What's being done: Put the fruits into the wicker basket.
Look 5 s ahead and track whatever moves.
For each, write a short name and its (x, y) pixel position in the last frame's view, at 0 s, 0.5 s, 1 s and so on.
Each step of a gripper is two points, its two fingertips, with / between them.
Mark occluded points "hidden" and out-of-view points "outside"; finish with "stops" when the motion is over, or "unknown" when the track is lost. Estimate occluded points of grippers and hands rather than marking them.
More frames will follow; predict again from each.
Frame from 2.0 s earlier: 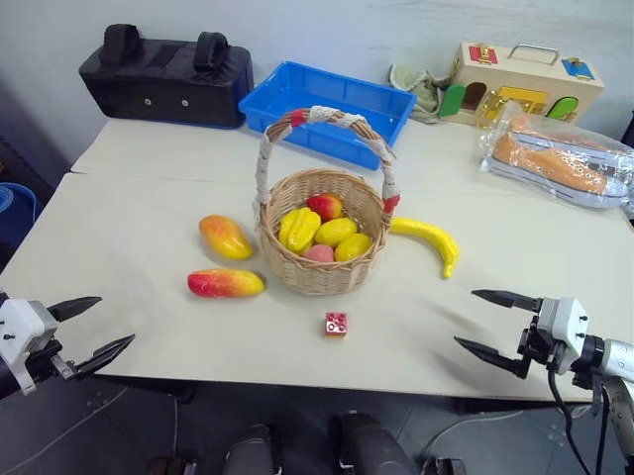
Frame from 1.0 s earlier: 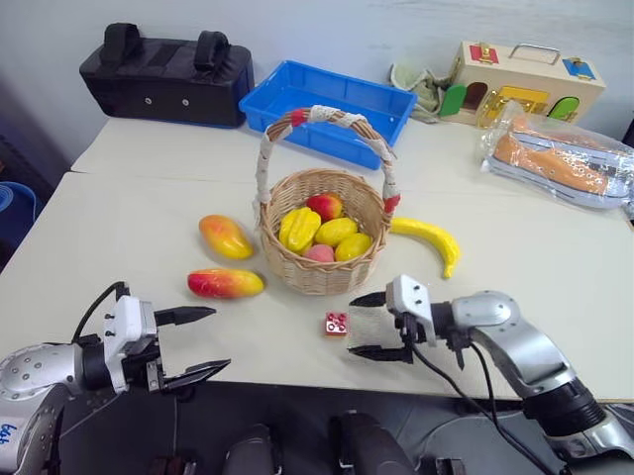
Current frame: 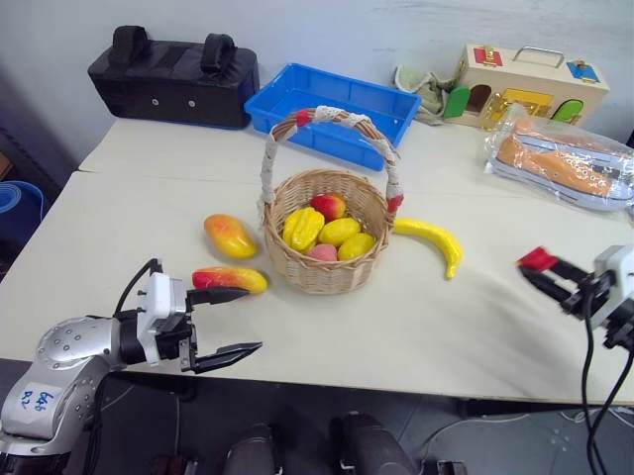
red and yellow toy brick: (536, 260) (542, 264) (548, 270) (559, 279) (559, 279) (559, 279) (559, 279) (559, 279) (560, 281) (565, 285) (568, 287)
long red-yellow mango: (229, 281) (225, 283) (227, 282) (235, 279) (235, 281) (242, 282) (281, 251) (319, 221) (337, 209) (342, 210) (347, 209)
orange-yellow mango: (229, 237) (224, 238) (227, 237) (236, 235) (236, 235) (236, 235) (236, 235) (236, 235) (237, 234) (241, 233) (248, 232)
yellow banana: (436, 239) (432, 237) (434, 238) (443, 241) (443, 241) (443, 241) (443, 241) (443, 241) (445, 242) (449, 244) (452, 245)
wicker basket: (327, 218) (321, 218) (324, 218) (334, 218) (334, 218) (334, 218) (334, 218) (334, 218) (336, 218) (341, 219) (347, 219)
left gripper: (250, 292)/(263, 343) (210, 283)/(228, 329) (117, 278)/(142, 317) (76, 277)/(101, 310) (218, 251)/(222, 288) (230, 271)/(240, 301) (238, 243)/(249, 282) (245, 215)/(258, 262) (194, 221)/(211, 268) (178, 216)/(193, 261) (199, 215)/(203, 256)
right gripper: (536, 254)/(518, 266) (550, 243)/(518, 265) (498, 242)/(470, 283) (399, 277)/(388, 334) (401, 272)/(387, 325) (405, 268)/(387, 320) (414, 254)/(390, 302) (423, 240)/(393, 283) (422, 239)/(392, 285) (421, 250)/(395, 298) (421, 258)/(396, 308)

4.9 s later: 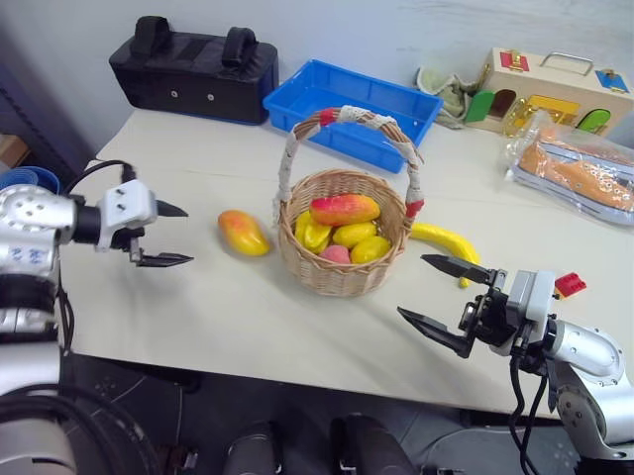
red and yellow toy brick: (568, 287) (568, 285) (563, 281) (569, 286) (566, 283) (567, 283) (571, 288) (571, 288) (571, 288) (556, 274) (563, 279)
long red-yellow mango: (345, 210) (358, 207) (362, 206) (368, 207) (365, 205) (365, 206) (369, 207) (369, 207) (369, 207) (352, 204) (357, 205)
orange-yellow mango: (244, 233) (263, 231) (266, 236) (275, 223) (361, 217) (344, 207) (331, 206) (353, 217) (375, 228) (360, 225) (362, 229)
yellow banana: (452, 245) (452, 244) (449, 241) (455, 244) (452, 243) (453, 243) (457, 245) (457, 245) (457, 245) (441, 238) (455, 240)
wicker basket: (345, 220) (357, 216) (361, 214) (366, 215) (364, 214) (364, 214) (368, 215) (368, 215) (368, 215) (350, 213) (353, 215)
left gripper: (189, 215)/(194, 258) (238, 215)/(239, 248) (257, 219)/(258, 246) (263, 206)/(263, 239) (345, 197)/(349, 234) (328, 187)/(334, 234) (294, 200)/(303, 249) (252, 226)/(263, 272) (210, 251)/(224, 294) (233, 242)/(247, 289) (244, 244)/(259, 292)
right gripper: (420, 256)/(396, 307) (424, 264)/(397, 312) (428, 272)/(400, 320) (440, 281)/(411, 328) (454, 276)/(420, 321) (473, 270)/(437, 311) (493, 271)/(454, 307) (523, 287)/(478, 315) (553, 303)/(502, 324) (512, 222)/(476, 248) (455, 228)/(441, 245)

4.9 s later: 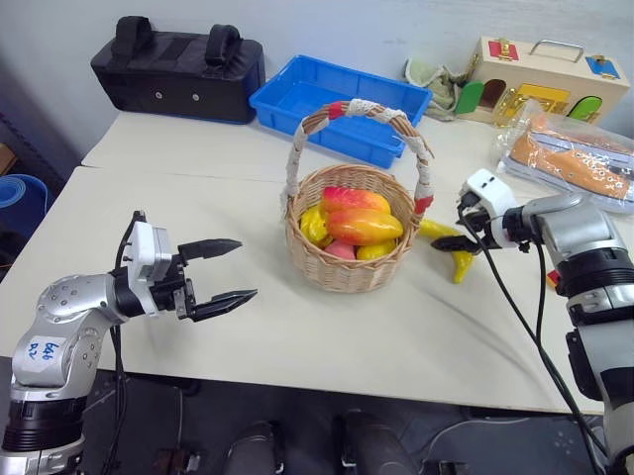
long red-yellow mango: (356, 203) (364, 215) (353, 213) hidden hidden hidden hidden (343, 184) stops
orange-yellow mango: (364, 227) (355, 237) (345, 235) (338, 221) (332, 207) stops
yellow banana: (447, 239) (485, 242) (417, 292) (358, 238) (298, 184) (290, 180) (294, 188) (298, 196) (301, 200) (303, 199) (297, 198)
wicker basket: (354, 214) (353, 220) (341, 218) (333, 205) (325, 193) (325, 188) stops
left gripper: (243, 243)/(258, 291) (251, 244)/(266, 294) (254, 239)/(266, 287) (245, 237)/(259, 284) (236, 235)/(253, 280) (224, 233)/(244, 277) (213, 234)/(232, 276) (203, 234)/(220, 275) (204, 229)/(221, 270) (214, 220)/(232, 263) (215, 224)/(235, 266)
right gripper: (446, 227)/(431, 244) (493, 236)/(480, 249) (426, 277)/(414, 300) (370, 228)/(359, 246) (315, 179)/(305, 192) (326, 181)/(314, 199) (378, 209)/(360, 236) (431, 237)/(406, 273) (433, 220)/(408, 259) (402, 174)/(379, 211) (377, 171)/(360, 191)

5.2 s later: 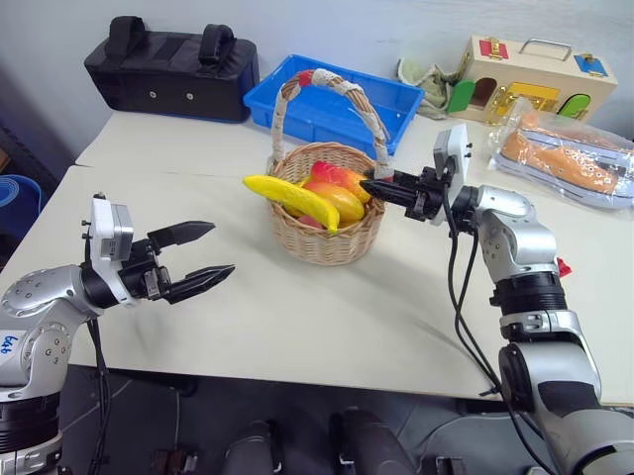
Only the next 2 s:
long red-yellow mango: (342, 182) (383, 177) (509, 187) (524, 218) (528, 219)
orange-yellow mango: (333, 202) (375, 197) (485, 196) (500, 223) (501, 223)
yellow banana: (297, 198) (339, 188) (448, 172) (470, 194) (470, 194)
wicker basket: (327, 187) (371, 178) (489, 179) (504, 209) (504, 209)
left gripper: (215, 225)/(236, 267) (224, 224)/(244, 265) (239, 219)/(256, 260) (243, 219)/(258, 260) (223, 237)/(239, 277)
right gripper: (372, 173)/(360, 183) (425, 169)/(414, 177) (535, 184)/(523, 186) (552, 215)/(539, 217) (591, 237)/(543, 267)

